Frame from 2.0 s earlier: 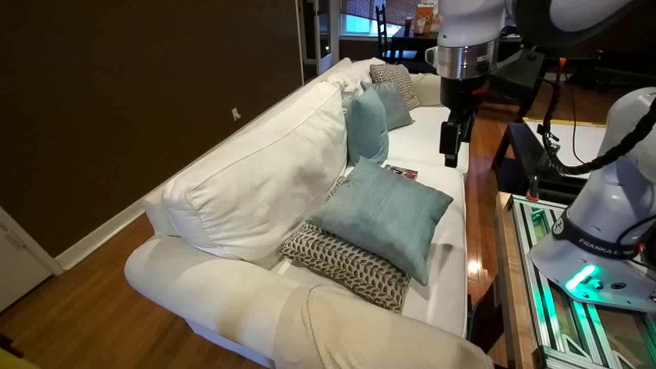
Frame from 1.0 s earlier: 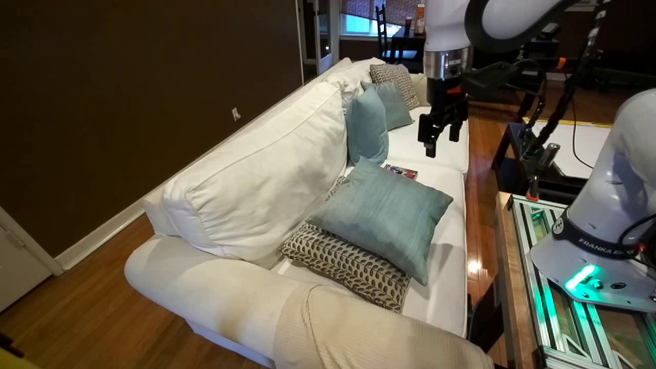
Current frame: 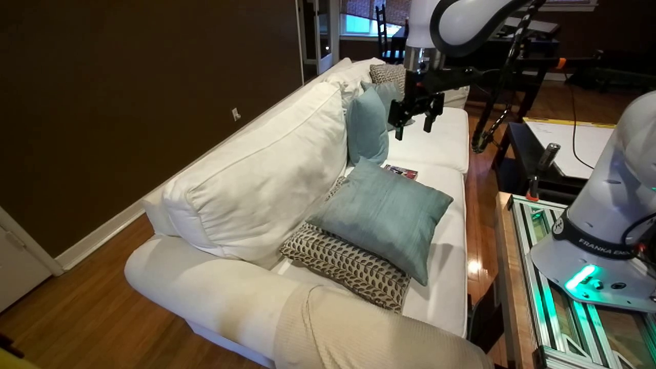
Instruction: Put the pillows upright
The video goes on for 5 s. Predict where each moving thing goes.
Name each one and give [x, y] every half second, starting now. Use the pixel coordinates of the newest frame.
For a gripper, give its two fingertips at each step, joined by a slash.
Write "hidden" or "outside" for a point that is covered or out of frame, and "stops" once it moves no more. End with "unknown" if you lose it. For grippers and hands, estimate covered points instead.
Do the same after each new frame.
teal pillow: [384, 214] [384, 214] [384, 214] [384, 214] [384, 214] [384, 214] [384, 214] [383, 215] [382, 215] [381, 209] [383, 186]
gripper: [426, 131]/[400, 139] [425, 134]/[400, 141] [412, 143]/[390, 149] [397, 148]/[376, 153] [385, 152]/[364, 157] [379, 151]/[358, 155] [374, 157]/[354, 162] [367, 164]/[351, 167] [360, 166]/[355, 167] [361, 158]/[360, 159] [371, 128]/[370, 128]

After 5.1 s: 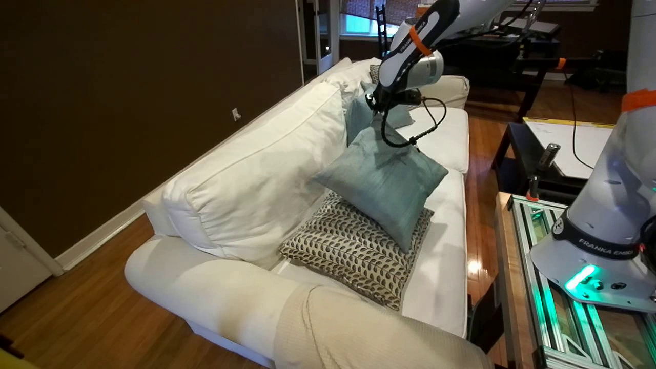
teal pillow: [384, 178] [386, 167] [388, 155] [381, 140] [361, 130] [356, 135] [354, 138] [348, 137] [349, 141] [351, 146] [347, 150]
gripper: [375, 117]/[374, 117] [386, 92]/[385, 92] [386, 92]/[384, 91] [375, 77]/[374, 77] [361, 73]/[360, 73] [360, 79]/[359, 79] [360, 85]/[359, 84] [356, 91]/[355, 90] [349, 85]/[348, 84] [363, 92]/[358, 89] [369, 97]/[355, 89]

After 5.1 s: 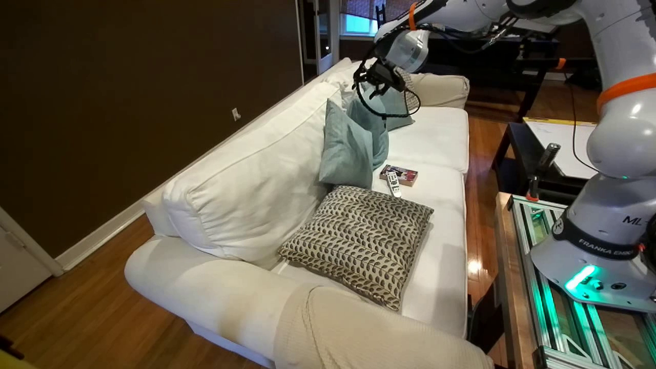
gripper: [370, 97]/[354, 89] [369, 100]/[351, 93] [377, 114]/[358, 112] [379, 115]/[360, 113] [370, 156]/[352, 157] [361, 183]/[345, 191] [352, 189]/[337, 198] [347, 194]/[331, 204] [346, 204]/[334, 212] [334, 200]/[332, 201] [328, 188]/[327, 188]

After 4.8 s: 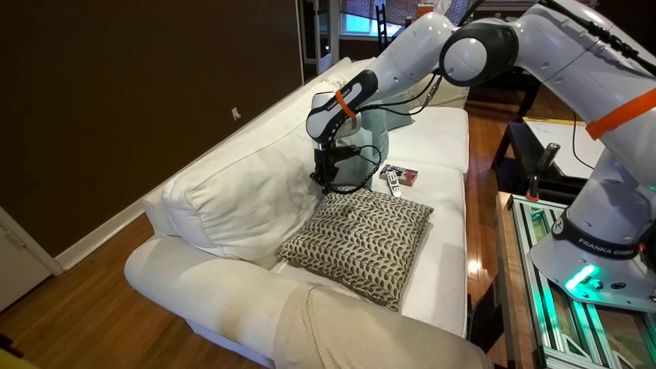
leaf-patterned pillow: [360, 241] [360, 241] [360, 241] [360, 241] [360, 243] [360, 244] [357, 243] [354, 240] [346, 232] [327, 220] [320, 219]
gripper: [327, 194]/[326, 194] [336, 185]/[331, 188] [347, 194]/[334, 204] [340, 196]/[327, 209] [343, 208]/[335, 216] [339, 211]/[338, 212] [329, 206]/[328, 207] [331, 200]/[330, 201] [335, 186]/[334, 186] [325, 169]/[324, 169] [317, 166]/[316, 165]

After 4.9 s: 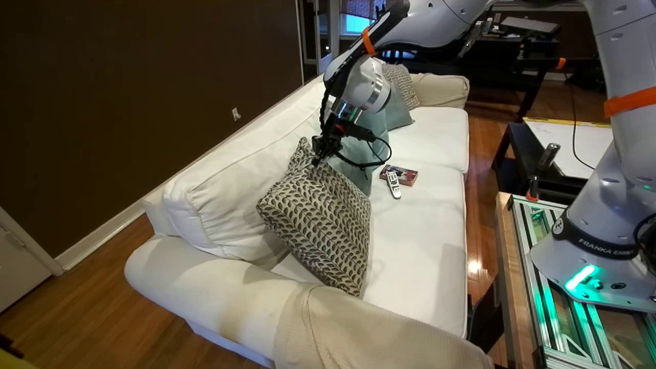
gripper: [318, 166]/[316, 166] [321, 154]/[312, 152] [351, 124]/[332, 127] [364, 117]/[346, 126] [358, 126]/[341, 135] [350, 131]/[340, 136] [343, 135]/[343, 135] [348, 130]/[348, 130] [357, 121]/[357, 121] [358, 120]/[358, 120] [362, 129]/[353, 125]

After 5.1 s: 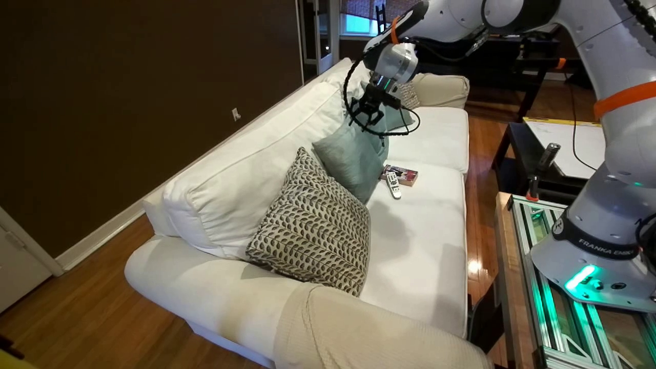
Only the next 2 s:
gripper: [363, 131]/[351, 126] [371, 119]/[352, 116] [375, 104]/[358, 109] [373, 96]/[359, 106] [378, 95]/[363, 104]

